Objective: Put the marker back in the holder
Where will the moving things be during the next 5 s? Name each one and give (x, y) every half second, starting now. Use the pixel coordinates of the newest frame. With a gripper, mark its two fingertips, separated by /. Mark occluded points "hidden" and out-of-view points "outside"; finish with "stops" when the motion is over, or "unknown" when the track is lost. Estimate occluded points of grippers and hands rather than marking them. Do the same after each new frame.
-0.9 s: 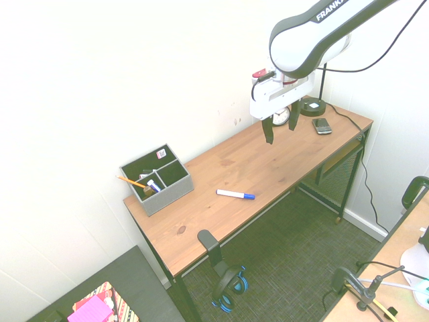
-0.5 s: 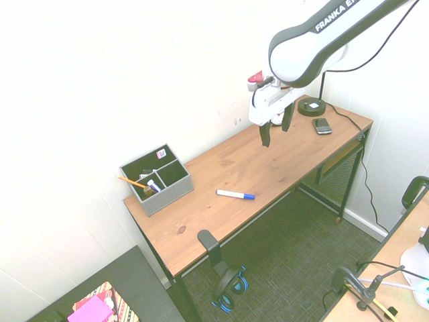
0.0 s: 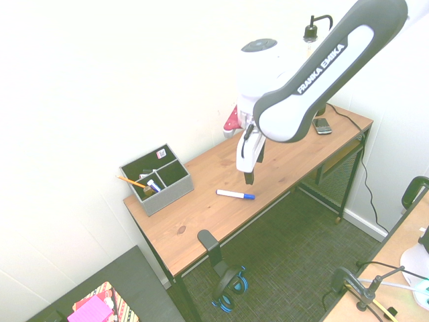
white marker with blue cap: (235, 195) (235, 195) (235, 195) (235, 195) (235, 197) (222, 190) (205, 180) (187, 170) (184, 173) (184, 179) (179, 177)
robot gripper: (249, 184)/(259, 162) (243, 205)/(249, 182) (241, 207)/(246, 188) (240, 206)/(245, 192) (241, 203)/(244, 196) (227, 195)/(230, 191) (207, 186)/(212, 182) (188, 176)/(194, 173) (183, 178)/(190, 176) (182, 183)/(189, 183) (178, 180)/(184, 179)

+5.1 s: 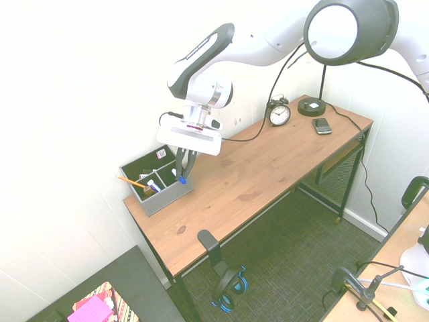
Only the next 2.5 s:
robot gripper: (178, 180)/(184, 178) (176, 175)/(182, 175) (175, 173)/(181, 174) (172, 173)/(184, 175) (180, 167)/(200, 166) (192, 158)/(218, 152)

